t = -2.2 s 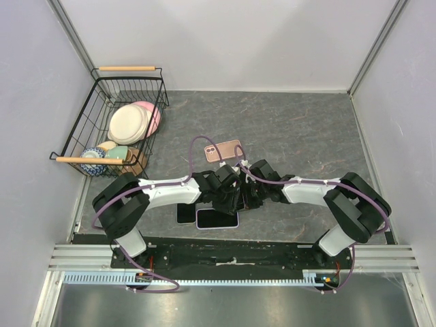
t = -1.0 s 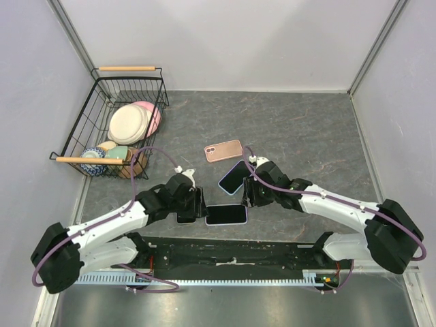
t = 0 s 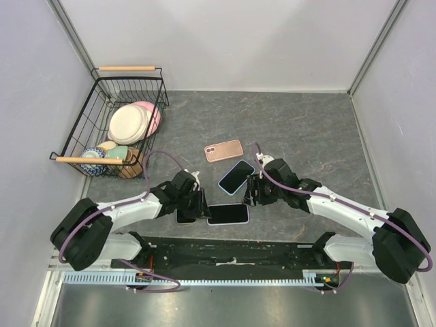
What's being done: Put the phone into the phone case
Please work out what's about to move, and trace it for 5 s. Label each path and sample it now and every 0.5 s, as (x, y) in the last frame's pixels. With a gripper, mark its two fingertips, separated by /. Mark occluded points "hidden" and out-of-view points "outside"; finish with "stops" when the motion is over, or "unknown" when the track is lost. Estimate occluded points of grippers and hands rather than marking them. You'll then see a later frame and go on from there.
phone in lavender case: (228, 214) (244, 206) (262, 195) (270, 190) stops
pink phone case: (223, 151) (223, 151) (223, 151) (223, 151) (223, 151) (223, 151) (223, 151) (224, 151) (222, 156) (219, 180) (220, 202)
robot's left gripper: (207, 216)/(211, 216) (227, 215)/(229, 215) (252, 201)/(254, 201) (250, 192)/(256, 192) (212, 183)/(224, 184) (190, 178)/(204, 178) (197, 157)/(208, 155) (204, 151)/(207, 151) (207, 153)/(207, 153) (200, 171)/(200, 171) (204, 204)/(204, 204)
robot's right gripper: (243, 201)/(255, 198) (245, 201)/(257, 198) (251, 197)/(264, 194) (254, 197)/(267, 195) (252, 199)/(265, 196) (250, 199)/(262, 197) (250, 203)/(262, 200) (249, 205)/(261, 202) (248, 205)/(261, 202) (248, 203)/(260, 201) (250, 199)/(264, 196)

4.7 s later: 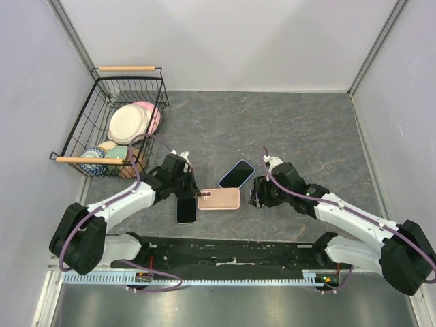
pink phone case: (219, 199) (222, 206) (225, 213) (227, 216) stops
black phone: (186, 205) (186, 205) (186, 205) (186, 205) (186, 205) (186, 205) (186, 205) (194, 204) (199, 203) stops
robot's left gripper: (200, 194)/(200, 194) (204, 209)/(204, 209) (207, 209)/(207, 209) (207, 198)/(218, 197) (196, 193)/(207, 191) (177, 199)/(189, 193) (172, 202)/(184, 195) (183, 196)/(193, 190) (197, 184)/(208, 180) (180, 193)/(192, 189) (177, 206)/(187, 200)
robot's right gripper: (249, 201)/(262, 198) (251, 199)/(265, 196) (251, 198)/(265, 196) (251, 198)/(265, 195) (252, 198)/(266, 195) (244, 203)/(258, 201) (212, 202)/(225, 198) (207, 201)/(220, 197) (216, 194)/(230, 191) (218, 196)/(232, 193) (219, 197)/(233, 194)

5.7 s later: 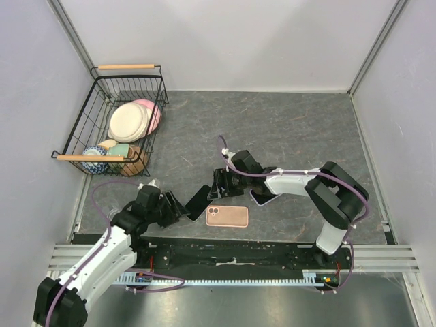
black phone: (200, 203) (201, 202) (201, 201) (200, 199) (199, 195) (194, 192) (192, 189) (206, 183) (213, 185) (219, 187) (216, 188)
robot's left gripper: (179, 218)/(188, 212) (183, 215)/(192, 208) (186, 212)/(194, 206) (184, 207)/(190, 202) (187, 199)/(191, 195) (190, 194)/(190, 194) (185, 185)/(185, 185) (197, 181)/(197, 181) (204, 181)/(204, 181) (205, 185)/(205, 185) (203, 187)/(204, 187)
robot's right gripper: (210, 197)/(223, 195) (205, 191)/(218, 188) (203, 188)/(216, 186) (204, 189)/(217, 186) (204, 191)/(216, 190) (204, 193)/(216, 192) (209, 190)/(222, 187) (230, 181)/(241, 175) (235, 191)/(239, 182) (236, 191)/(236, 188) (231, 191)/(231, 191)

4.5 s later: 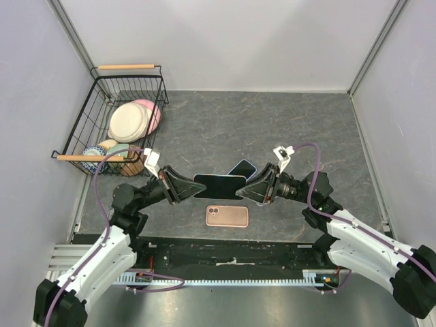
pink phone case: (227, 216) (227, 216) (227, 216) (227, 216) (227, 216) (227, 216) (226, 216) (226, 217) (223, 213) (219, 212) (214, 212)
black phone: (219, 187) (216, 188) (211, 189) (214, 193) (220, 196) (224, 199) (224, 205) (224, 210) (221, 210) (218, 209) (213, 210)
robot's left gripper: (205, 185)/(205, 185) (203, 187)/(204, 187) (192, 183)/(203, 181) (181, 185)/(196, 182) (191, 208)/(203, 203) (198, 210)/(208, 205) (202, 211)/(211, 207) (204, 212)/(212, 207) (203, 212)/(211, 207) (194, 195)/(205, 192) (209, 202)/(209, 202)
robot's right gripper: (236, 191)/(236, 188) (231, 191)/(231, 191) (223, 188)/(223, 188) (225, 192)/(225, 192) (228, 196)/(228, 196) (235, 200)/(235, 200) (240, 210)/(240, 210) (235, 210)/(235, 210) (231, 209)/(231, 209) (229, 208)/(229, 208) (225, 209)/(225, 209)

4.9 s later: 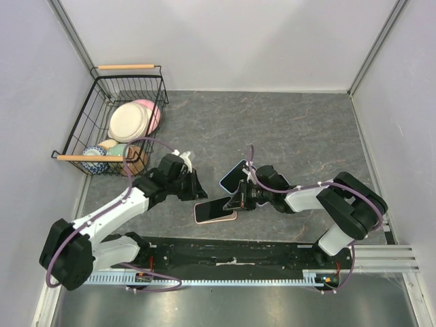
pink phone case: (215, 212) (209, 213) stops
black phone: (215, 210) (208, 211) stops
robot's left gripper: (206, 196)/(207, 196) (213, 210)/(213, 210) (213, 213)/(213, 213) (212, 215)/(212, 215) (212, 228)/(212, 228) (212, 232)/(212, 232) (206, 210)/(206, 210) (209, 214)/(209, 214) stops
robot's right gripper: (226, 209)/(226, 209) (220, 212)/(220, 212) (216, 215)/(219, 216) (213, 216)/(221, 217) (213, 218)/(224, 217) (213, 219)/(225, 217) (212, 220)/(226, 217) (212, 220)/(227, 216) (216, 219)/(232, 213) (223, 201)/(235, 202) (226, 214)/(233, 215)

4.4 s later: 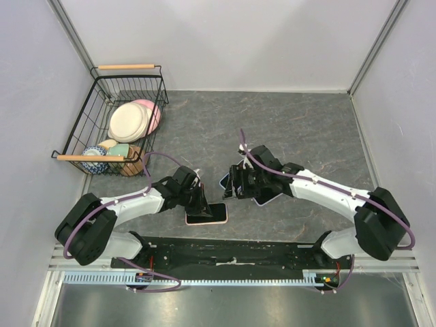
robot's left gripper: (211, 215)/(211, 215) (212, 215)/(212, 215) (212, 215)/(212, 215) (218, 215)/(218, 215) (220, 216)/(220, 216) (214, 214)/(214, 214) (215, 214)/(215, 214) (217, 209)/(217, 209) (221, 206)/(221, 206) (221, 207)/(221, 207) (218, 202)/(218, 202)
robot's right gripper: (223, 198)/(237, 197) (226, 212)/(233, 213) (227, 215)/(230, 216) (225, 216)/(228, 216) (225, 216)/(229, 215) (228, 209)/(233, 210) (222, 211)/(227, 212) (222, 207)/(226, 208) stops

